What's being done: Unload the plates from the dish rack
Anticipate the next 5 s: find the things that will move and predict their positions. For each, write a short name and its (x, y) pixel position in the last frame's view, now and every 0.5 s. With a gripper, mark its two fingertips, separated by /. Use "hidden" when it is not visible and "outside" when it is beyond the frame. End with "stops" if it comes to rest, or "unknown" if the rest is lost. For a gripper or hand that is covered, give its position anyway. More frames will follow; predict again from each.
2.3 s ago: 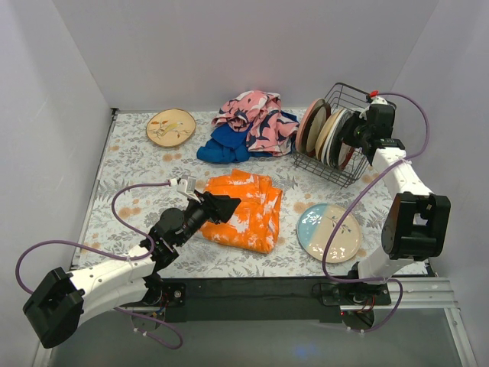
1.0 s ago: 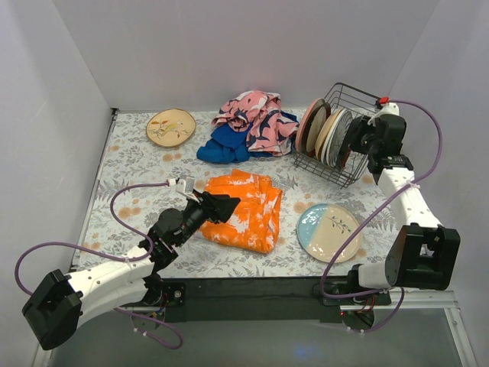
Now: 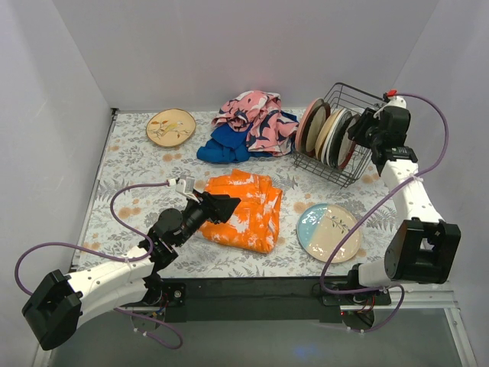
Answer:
robot's right gripper: (349, 129)/(358, 132) (339, 131)/(348, 135) (333, 137)/(341, 140) (335, 139)/(341, 141) (336, 140)/(342, 141) (338, 140)/(338, 140) (337, 138)/(340, 139) (335, 138)/(340, 138) (336, 140)/(339, 140) (337, 139)/(339, 139) (341, 138)/(342, 138)

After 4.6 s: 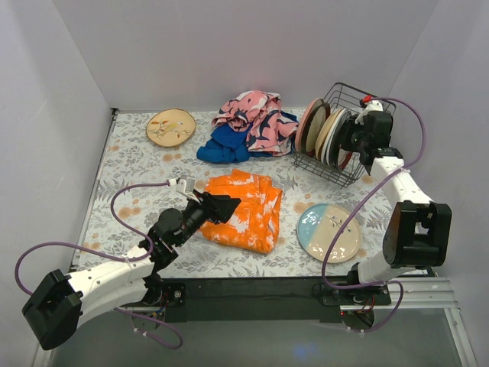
red-rimmed beige plate: (348, 144) (349, 144) (350, 144) (350, 144) (350, 142) (350, 142) (350, 141) (350, 141) (350, 137) (349, 132) (353, 144)
robot's right gripper: (338, 137)/(340, 138) (342, 139)/(344, 139) (344, 139)/(345, 139) (345, 136)/(347, 136) (347, 132)/(348, 133) (347, 131)/(349, 131) (348, 129)/(349, 130) (348, 128)/(350, 129) (350, 125)/(351, 125) (352, 112)/(353, 113) (358, 94)/(358, 94)

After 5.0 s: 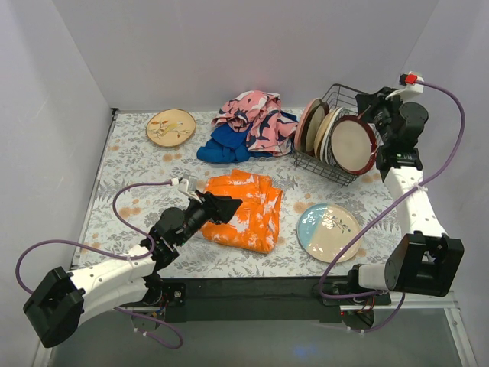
red-rimmed beige plate: (353, 144) (378, 170) (386, 184) (388, 185) (387, 185) (386, 184) (385, 181) (383, 182) (379, 190) (376, 195) (376, 195)
robot's right gripper: (358, 94)/(358, 94) (350, 121)/(355, 122) (358, 144)/(366, 146) (379, 174)/(386, 183) (388, 200)/(393, 213) (388, 203)/(391, 216) (392, 203)/(393, 208) (393, 203)/(393, 203) (390, 216)/(390, 216) (389, 220)/(390, 223) (391, 216)/(393, 225)

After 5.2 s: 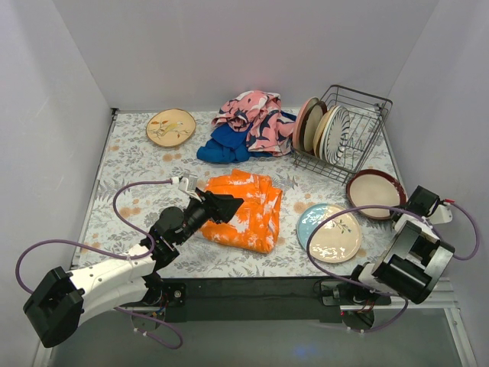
robot's right gripper: (395, 214)/(396, 217) (400, 212)/(400, 212) (399, 217)/(399, 217) (400, 212)/(400, 212) (404, 206)/(404, 206) (388, 210)/(393, 221) (391, 201)/(397, 212) (394, 205)/(402, 221) (396, 205)/(402, 215) (396, 206)/(398, 210) (395, 209)/(397, 211)

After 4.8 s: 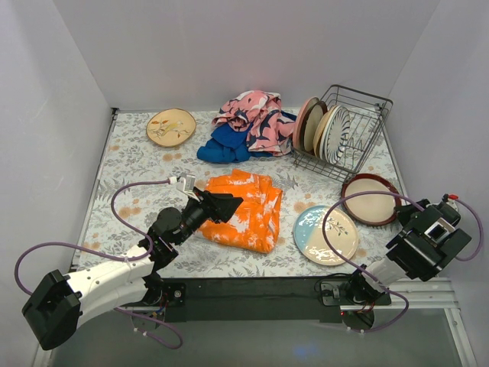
robot's right gripper: (397, 207)/(398, 210) (395, 212)/(396, 213) (394, 213)/(394, 215) (389, 217)/(389, 218) (390, 212)/(390, 212) (381, 190)/(385, 197) (358, 180)/(358, 180) (361, 188)/(361, 188) (337, 187)/(343, 187) (335, 191)/(340, 188) (340, 182)/(349, 181)

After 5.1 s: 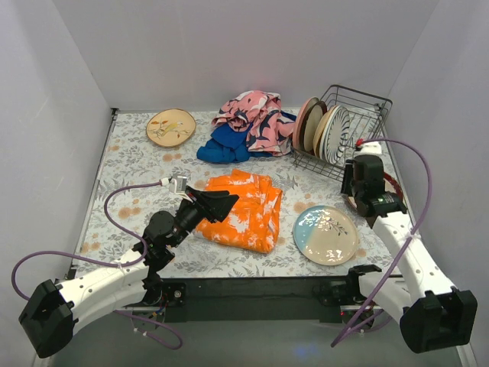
red-rimmed beige plate: (373, 193) (373, 193) (373, 193) (373, 193) (374, 191) (378, 195) (381, 203) (380, 208) stops
robot's right gripper: (347, 181)/(359, 182) (385, 218)/(390, 230) (386, 208)/(389, 223) (388, 207)/(391, 223) (392, 209)/(393, 215) (392, 217)/(392, 217) (388, 233)/(388, 233) (390, 231)/(392, 238) (394, 230)/(394, 230) (390, 238)/(390, 238) (392, 227)/(398, 243)

